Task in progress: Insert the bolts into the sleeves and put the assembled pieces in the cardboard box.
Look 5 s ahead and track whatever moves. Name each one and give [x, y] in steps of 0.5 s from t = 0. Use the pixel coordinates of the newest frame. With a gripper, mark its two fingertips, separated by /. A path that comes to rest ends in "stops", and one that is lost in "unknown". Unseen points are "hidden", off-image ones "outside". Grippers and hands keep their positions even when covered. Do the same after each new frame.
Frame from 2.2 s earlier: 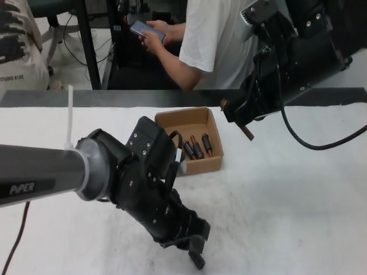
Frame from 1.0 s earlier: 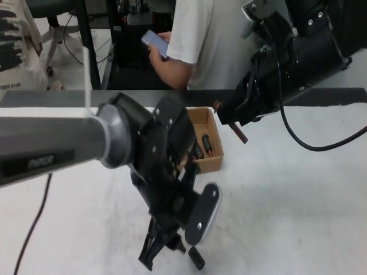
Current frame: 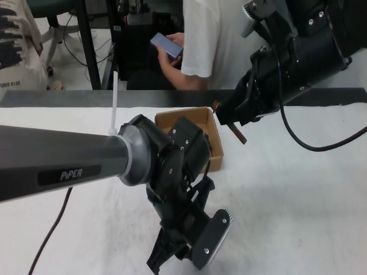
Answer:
copper-colored bolt: [229, 123] [228, 123] [237, 113] [245, 102] [254, 92] [240, 38] hidden hidden hidden [196, 25] [187, 49]
black sleeve: hidden hidden hidden hidden [184, 94] [170, 107] [167, 102] [174, 102] [183, 107] [186, 111] [186, 108]
left gripper: [157, 274]/[188, 258] [154, 274]/[187, 264] [159, 231]/[188, 207] [164, 186]/[189, 151] [169, 142]/[190, 95] [170, 128]/[172, 113] [172, 118]/[170, 108] [179, 118]/[177, 108] [188, 123]/[185, 113] [192, 127]/[189, 117] [191, 124]/[188, 114]
right gripper: [220, 121]/[222, 112] [219, 122]/[221, 112] [228, 111]/[229, 101] [236, 99]/[238, 89] [245, 88]/[246, 78] [233, 28]/[235, 19] outside outside outside [194, 11]/[196, 4] [184, 39]/[185, 28]

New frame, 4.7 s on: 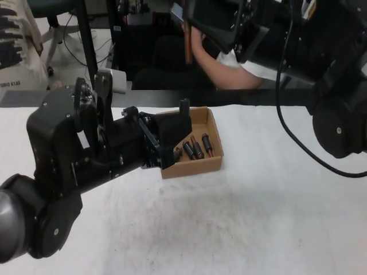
copper-colored bolt: [187, 31] [187, 61] [187, 61] [191, 56] [189, 56] [186, 58] [183, 58] [185, 58] stops
black sleeve: [185, 112] [187, 105] [188, 103] [190, 104] [190, 104] [190, 104] [190, 104] [190, 103] [190, 103] [190, 102] [191, 99]
left gripper: [190, 128]/[187, 118] [192, 121]/[189, 111] [193, 119]/[190, 109] [195, 121]/[192, 111] [195, 121]/[192, 111] [195, 121]/[192, 111] [195, 121]/[192, 111] [195, 121]/[192, 111] [195, 120]/[192, 110] [195, 119]/[193, 109] [196, 116]/[193, 106]
right gripper: [185, 17]/[188, 7] [182, 53]/[184, 42] [182, 52]/[184, 41] [187, 47]/[189, 36] [185, 47]/[187, 37] [181, 49]/[183, 38] [178, 50]/[180, 39] [180, 50]/[182, 39] [182, 49]/[184, 38] stops

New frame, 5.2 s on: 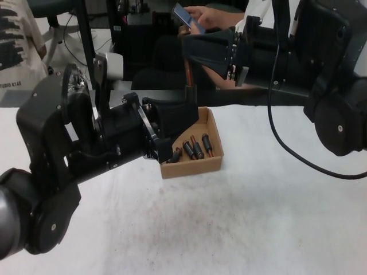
copper-colored bolt: [188, 60] [187, 72] [187, 85] [187, 97] [185, 101] [183, 104] [179, 116] [171, 140] [170, 147] [171, 151] [172, 153]
black sleeve: [192, 99] [190, 95] [188, 92] [186, 89] [184, 94] [183, 100] [179, 113] [172, 137] [171, 145] [172, 150] [172, 153]
left gripper: [197, 115]/[194, 105] [196, 112]/[192, 103] [194, 110]/[191, 100] [193, 107]/[190, 98] [189, 111]/[185, 102] [185, 114]/[181, 106] [180, 126]/[175, 119] [172, 152]/[168, 144] [172, 159]/[171, 149] [174, 161]/[176, 149] [168, 144]/[172, 134]
right gripper: [183, 52]/[185, 41] [184, 55]/[185, 44] [184, 58]/[186, 47] [185, 62]/[187, 50] outside outside outside outside outside outside outside

